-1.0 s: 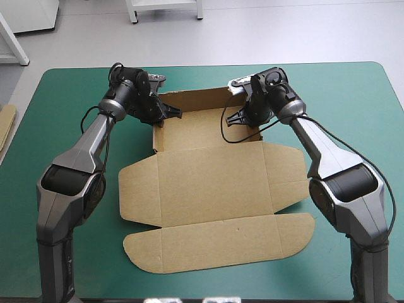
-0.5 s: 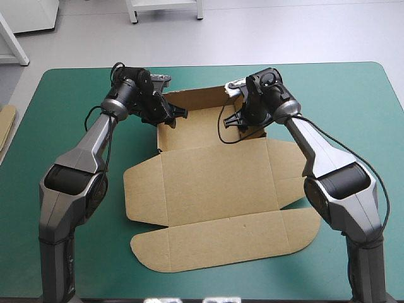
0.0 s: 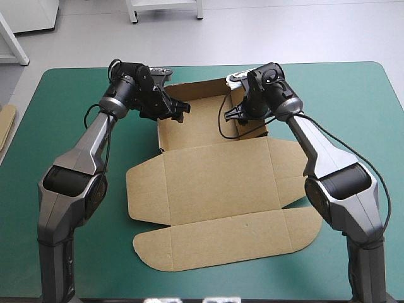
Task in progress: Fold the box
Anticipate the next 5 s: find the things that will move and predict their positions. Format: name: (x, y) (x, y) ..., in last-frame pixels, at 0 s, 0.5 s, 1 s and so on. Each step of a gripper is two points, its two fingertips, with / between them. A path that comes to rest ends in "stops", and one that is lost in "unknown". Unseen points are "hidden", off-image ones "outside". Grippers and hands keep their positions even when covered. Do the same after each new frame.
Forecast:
brown cardboard box: (220, 177) (219, 170) (218, 169) (218, 169) (218, 169) (218, 169) (218, 169) (218, 169) (218, 169) (232, 165) (247, 160)
left gripper: (181, 122)/(155, 120) (177, 119)/(153, 117) (168, 135)/(143, 130) (158, 154)/(132, 147) (147, 186)/(120, 176) (146, 198)/(119, 188) stops
right gripper: (242, 124)/(263, 121) (253, 119)/(272, 116) (258, 113)/(269, 104) (262, 107)/(264, 90) (266, 114)/(262, 93) (270, 116)/(265, 95) (265, 111)/(265, 93) (257, 115)/(266, 103) (249, 119)/(267, 113) (265, 117)/(281, 113) (286, 114)/(296, 112)

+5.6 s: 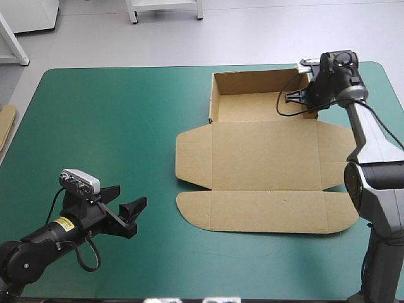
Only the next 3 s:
brown cardboard box: (265, 154) (310, 150) (350, 148) (366, 154) stops
right gripper: (309, 111)/(314, 110) (361, 113)/(363, 113) (403, 114)/(403, 116) outside outside outside (321, 144)/(345, 139)

